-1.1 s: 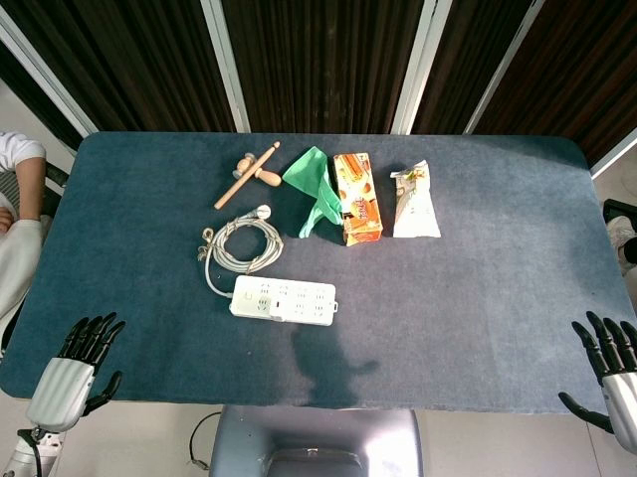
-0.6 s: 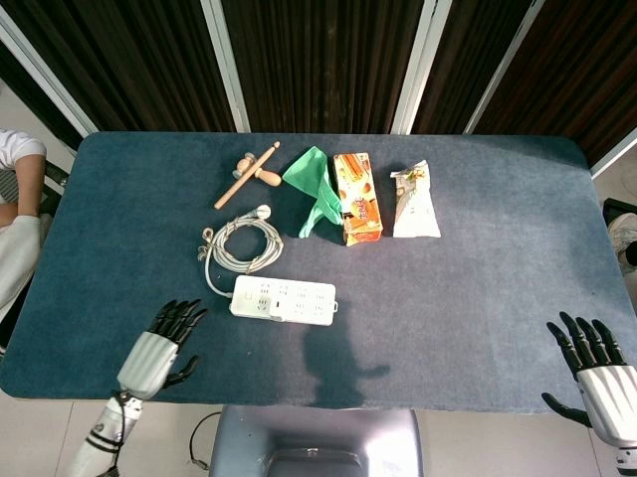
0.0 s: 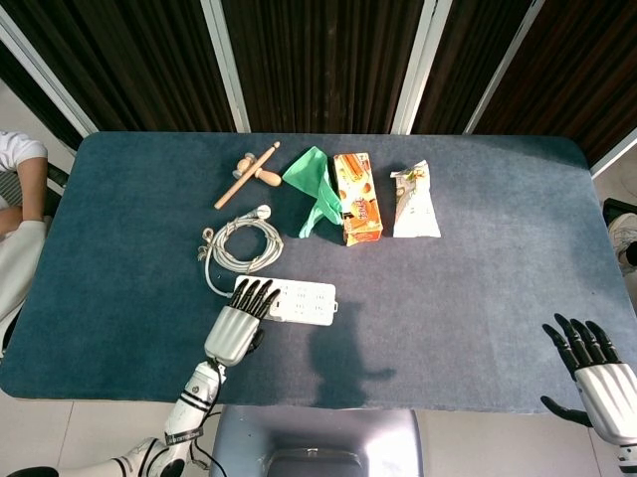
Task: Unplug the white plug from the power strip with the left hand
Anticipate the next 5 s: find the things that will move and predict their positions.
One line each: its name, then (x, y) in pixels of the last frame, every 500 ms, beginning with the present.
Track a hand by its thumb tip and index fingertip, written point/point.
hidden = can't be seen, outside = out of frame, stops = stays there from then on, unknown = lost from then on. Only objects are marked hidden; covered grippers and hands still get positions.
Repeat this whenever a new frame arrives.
left robot hand: (262, 331)/(279, 290) (272, 326)/(290, 286) (277, 325)/(294, 283) (283, 324)/(299, 283) (285, 323)/(300, 286) (288, 323)/(300, 295) (290, 322)/(302, 295) (290, 323)/(301, 299) (290, 323)/(300, 299) (288, 323)/(299, 299) (286, 320)/(296, 296)
right robot hand: (541, 398)/(543, 325) (540, 399)/(541, 327) (540, 399)/(542, 326) (542, 401)/(543, 328) (541, 400)/(542, 327) (519, 390)/(514, 320) (436, 364)/(412, 307) (379, 360)/(349, 313) (354, 352)/(325, 314) (342, 347)/(315, 316) (339, 347)/(313, 316)

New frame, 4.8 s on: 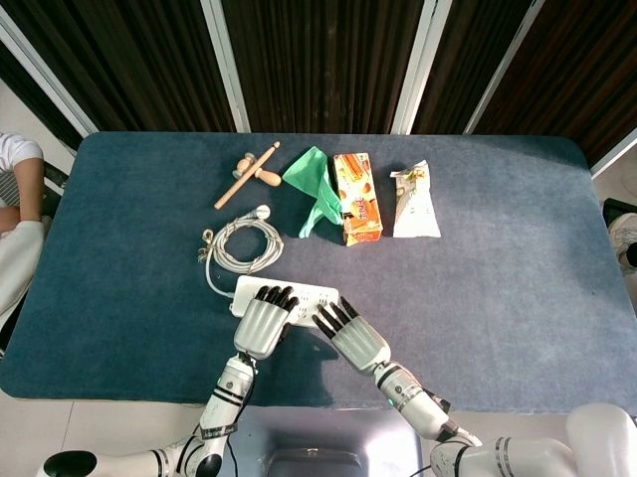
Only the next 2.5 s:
white plug adapter: hidden hidden (221, 281) (199, 286) (183, 282) (180, 281)
left robot hand: (287, 323)/(298, 299) (286, 315)/(293, 291) (242, 294)/(246, 268) (211, 298)/(210, 266) (203, 292)/(206, 250) (141, 345)/(145, 296)
right robot hand: (339, 347)/(314, 316) (338, 347)/(313, 315) (361, 337)/(335, 303) (393, 331)/(366, 293) (431, 328)/(406, 286) (527, 353)/(528, 296)

